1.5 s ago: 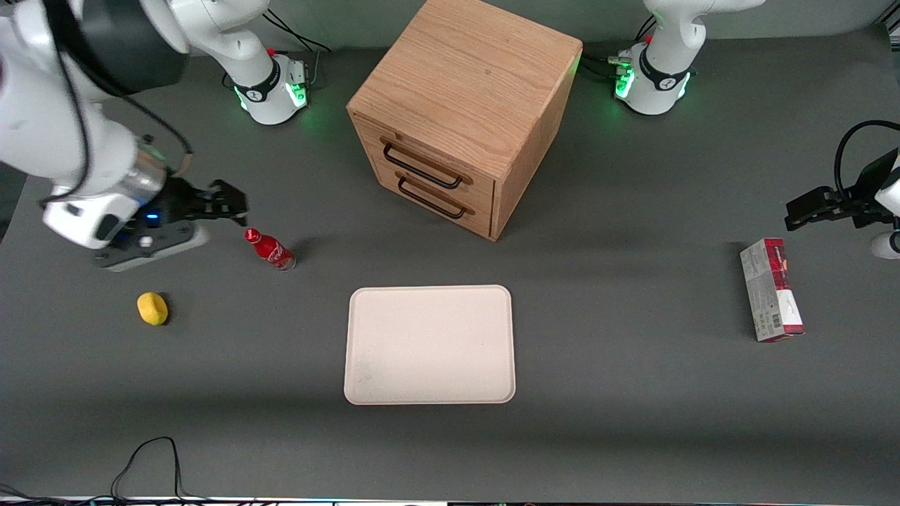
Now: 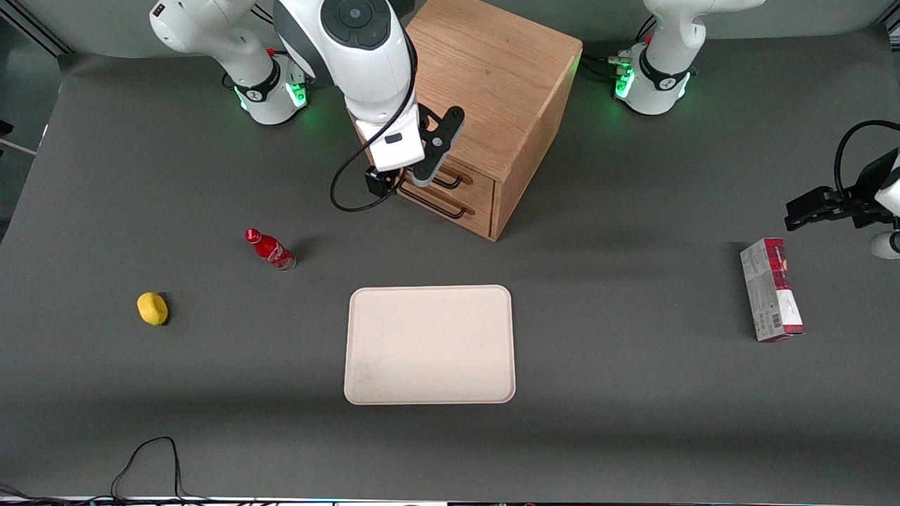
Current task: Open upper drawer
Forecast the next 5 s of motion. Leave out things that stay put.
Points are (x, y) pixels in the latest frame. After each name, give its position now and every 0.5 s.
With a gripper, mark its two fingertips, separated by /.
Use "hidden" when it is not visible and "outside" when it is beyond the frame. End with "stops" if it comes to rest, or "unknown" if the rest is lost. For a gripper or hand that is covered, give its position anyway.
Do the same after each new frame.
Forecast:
wooden upper drawer with black handle: (457, 108) (457, 108) (457, 108) (457, 108) (457, 108) (457, 108) (457, 108) (455, 112) (445, 127) (433, 147) (422, 165)
gripper: (392, 191)/(416, 151) (389, 196)/(411, 155) (394, 189)/(416, 146) (390, 195)/(412, 153) (394, 205)/(415, 165) (400, 208)/(420, 170) (401, 214)/(420, 176) (398, 219)/(418, 181) (382, 233)/(405, 197) (370, 253)/(394, 215) (360, 271)/(384, 232)

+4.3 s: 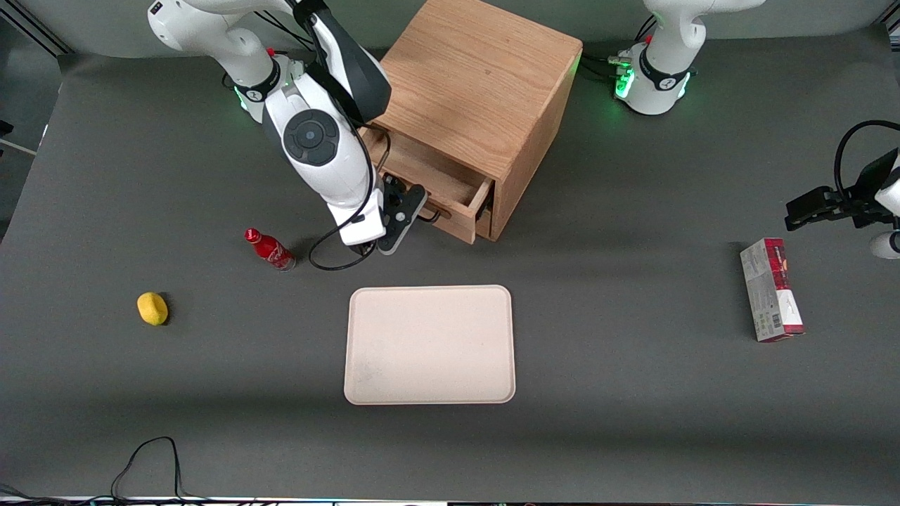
wooden upper drawer with black handle: (437, 141) (425, 161) (416, 175) (408, 189) (400, 202) (395, 209) stops
gripper: (374, 246)/(398, 209) (362, 266)/(386, 228) (350, 283)/(375, 245) (340, 295)/(366, 257) (332, 303)/(359, 267) (320, 313)/(349, 276) (317, 313)/(347, 274) (268, 302)/(309, 264) (160, 279)/(216, 259) (89, 261)/(146, 253) (67, 250)/(121, 245)

